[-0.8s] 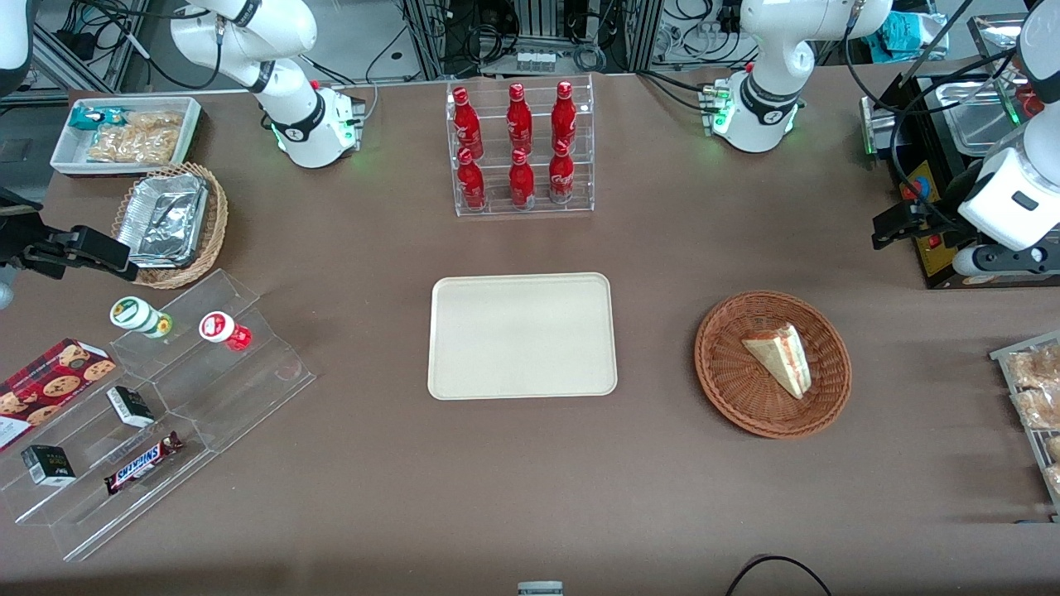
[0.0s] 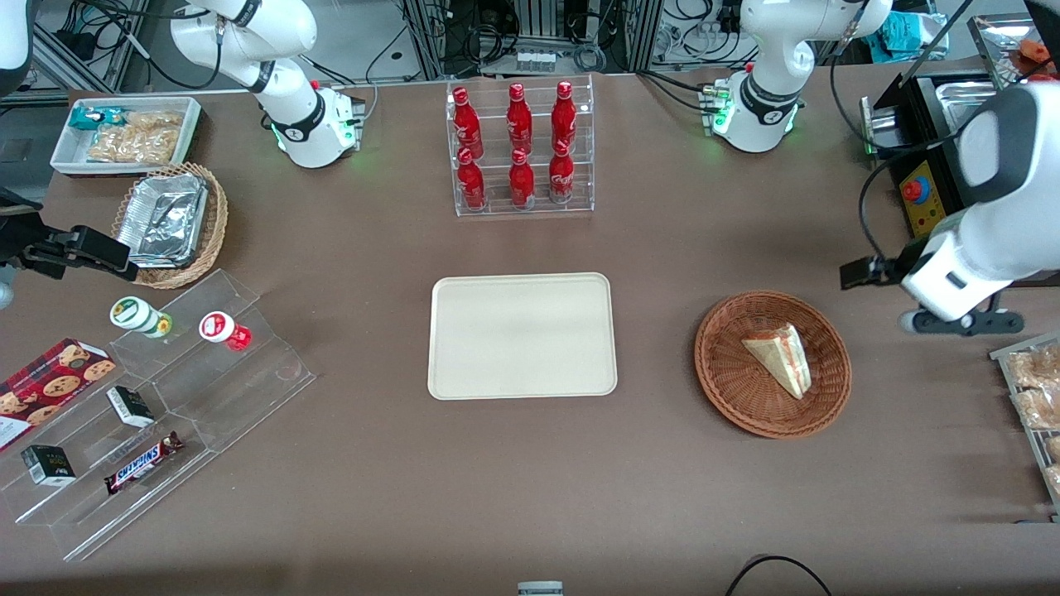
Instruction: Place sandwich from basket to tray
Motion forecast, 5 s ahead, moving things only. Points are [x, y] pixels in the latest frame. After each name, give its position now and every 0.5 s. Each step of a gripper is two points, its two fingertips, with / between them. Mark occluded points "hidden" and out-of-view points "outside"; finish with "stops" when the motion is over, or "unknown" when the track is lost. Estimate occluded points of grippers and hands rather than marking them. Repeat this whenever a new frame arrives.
triangular sandwich: [780, 358] [780, 358] [780, 358] [781, 358] [783, 359] [784, 358] [746, 355] [665, 358] [586, 350] [537, 340] [524, 335]
gripper: [845, 283]/[904, 283] [810, 320]/[860, 312] [784, 341]/[821, 316] [777, 354]/[804, 322] [769, 353]/[793, 325] [782, 346]/[789, 338] [760, 329]/[767, 326] [665, 331]/[672, 330] [579, 325]/[586, 324] [530, 317]/[536, 316] [514, 313]/[532, 310]

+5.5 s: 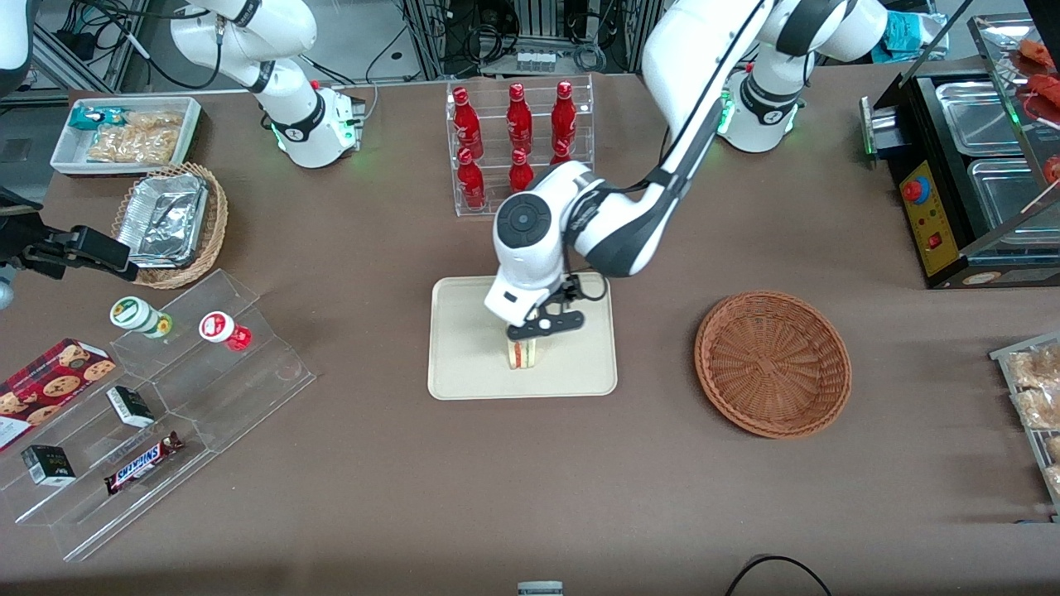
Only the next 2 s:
gripper: [521, 314]/[566, 305] [600, 324]/[647, 305] [708, 300]/[762, 288] [818, 249]/[878, 246] [903, 218]/[971, 218]

